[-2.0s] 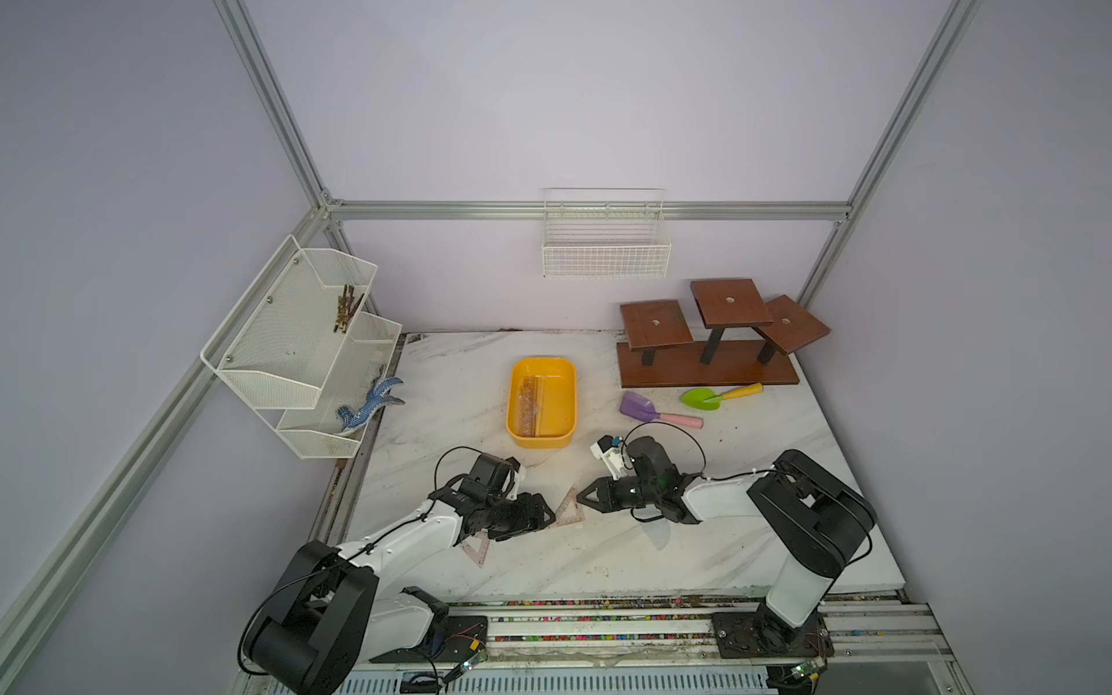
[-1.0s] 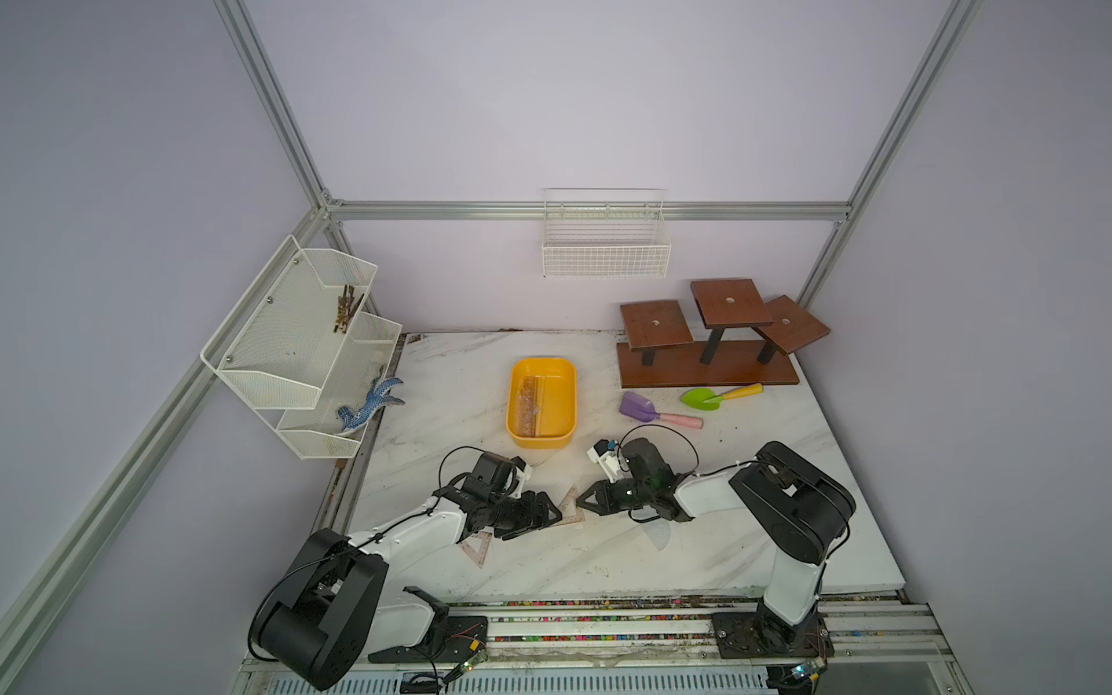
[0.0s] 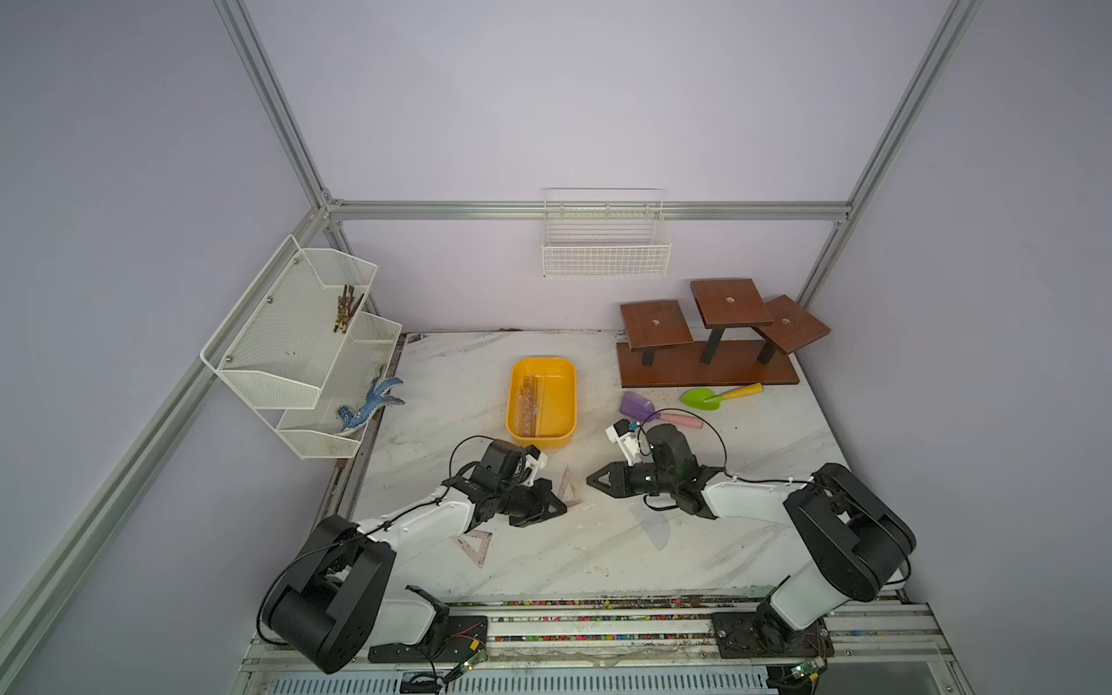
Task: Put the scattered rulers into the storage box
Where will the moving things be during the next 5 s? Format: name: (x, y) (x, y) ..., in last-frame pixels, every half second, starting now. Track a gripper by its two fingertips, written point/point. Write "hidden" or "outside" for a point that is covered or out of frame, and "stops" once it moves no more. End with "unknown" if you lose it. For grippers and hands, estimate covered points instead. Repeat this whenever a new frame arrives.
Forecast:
small pink triangle ruler: (568, 490) (568, 445) (568, 429) (552, 416) (532, 405) stops
clear protractor: (652, 525) (652, 525) (652, 525) (652, 525) (652, 525) (652, 525) (652, 525) (652, 525) (636, 513) (622, 504) (616, 503)
robot's left gripper: (565, 511)/(565, 510) (567, 446)/(568, 446) (572, 438)/(572, 438) (515, 423)/(535, 411) (492, 441)/(518, 430) (506, 443)/(530, 433) (563, 485)/(588, 484) (568, 490)/(594, 490) stops
robot's right gripper: (588, 481)/(592, 481) (584, 428)/(588, 437) (575, 416)/(575, 417) (535, 378)/(536, 379) (524, 400)/(526, 400) (526, 395)/(544, 396) (641, 499)/(657, 497) (657, 533)/(677, 533) (632, 520)/(649, 520) (629, 506)/(644, 507) (617, 500)/(628, 501)

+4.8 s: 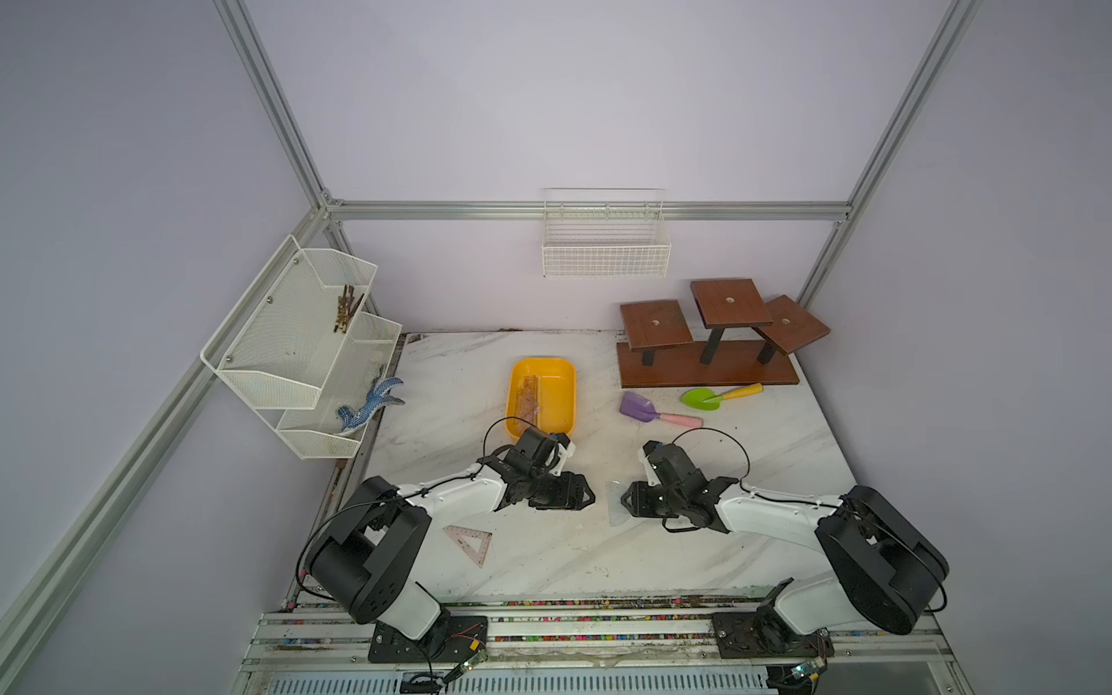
robot's left gripper: (570, 499)/(594, 499) (575, 500)/(594, 499) (585, 497)/(604, 495) (596, 494)/(616, 492) (579, 498)/(603, 496) (575, 506)/(598, 503) (580, 505)/(602, 503) (590, 505)/(612, 503) stops

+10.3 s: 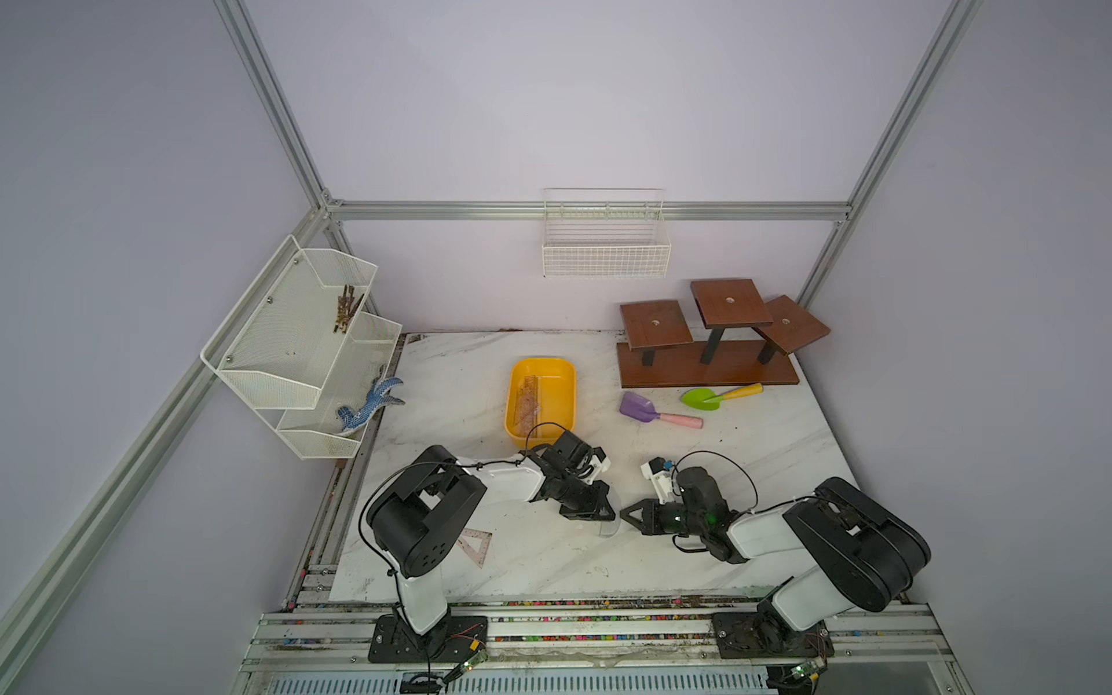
clear protractor: (608, 518) (566, 417) (555, 415) stops
long pink triangle ruler: (471, 542) (471, 542) (471, 542) (471, 542) (471, 542) (471, 538) (502, 533) (561, 529) stops
robot's left gripper: (611, 519)/(612, 519) (582, 413)/(583, 413) (566, 410)/(568, 410) (548, 411)/(571, 408) (459, 430)/(490, 422) (446, 448)/(475, 435) (470, 451)/(495, 439) (510, 504)/(537, 495) (545, 513)/(570, 505) (550, 497)/(574, 489) (534, 534)/(557, 523)
robot's right gripper: (623, 515)/(623, 515) (605, 475)/(606, 475) (593, 462)/(594, 462) (594, 459)/(597, 458) (480, 513)/(493, 496) (471, 535)/(481, 513) (513, 523)/(521, 511) (569, 526)/(582, 517) (573, 534)/(582, 529) (579, 527)/(583, 526) (570, 528)/(571, 528)

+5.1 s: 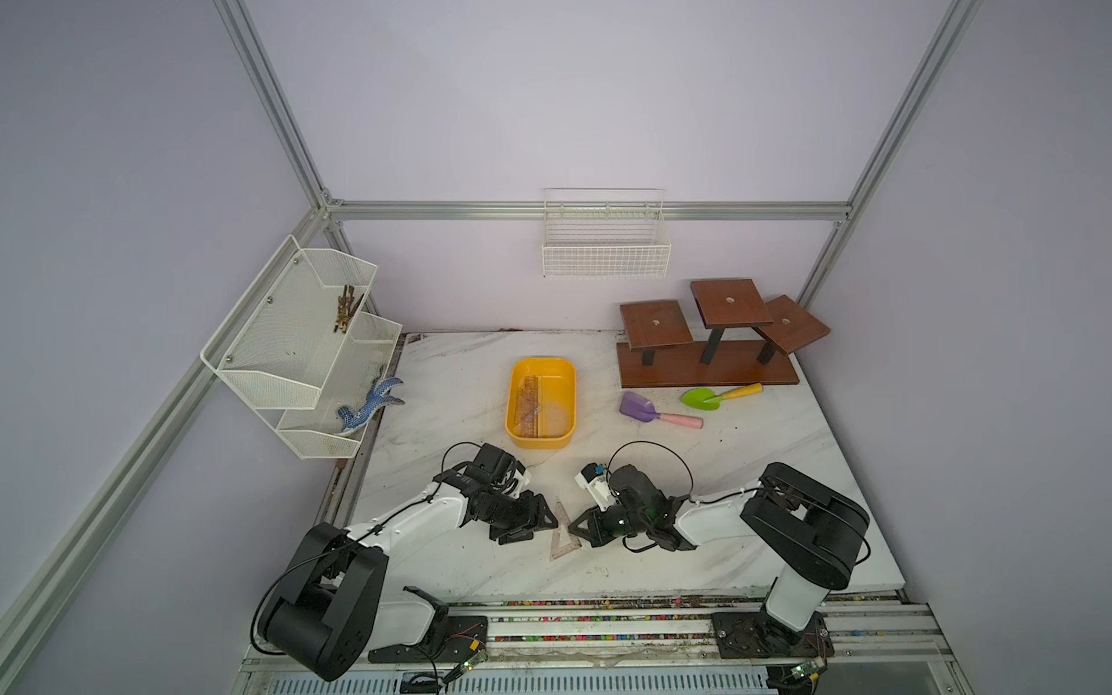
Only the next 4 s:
long pink triangle ruler: (563, 533) (565, 533) (564, 533) (563, 531) (559, 468) (555, 398) (556, 416) stops
robot's left gripper: (534, 536)/(557, 526) (538, 549)/(563, 540) (546, 546)/(570, 537) (563, 538)/(572, 534) (580, 454)/(581, 454) (562, 405)/(562, 405) (553, 410)/(569, 409) (484, 387)/(528, 399) (434, 432)/(477, 435)
robot's right gripper: (570, 529)/(571, 528) (570, 528)/(571, 527) (571, 528)/(572, 528) (572, 530)/(573, 529) (593, 489)/(594, 489) (594, 459)/(596, 459) (599, 457)/(603, 456) (647, 413)/(687, 406) (714, 433)/(760, 439)

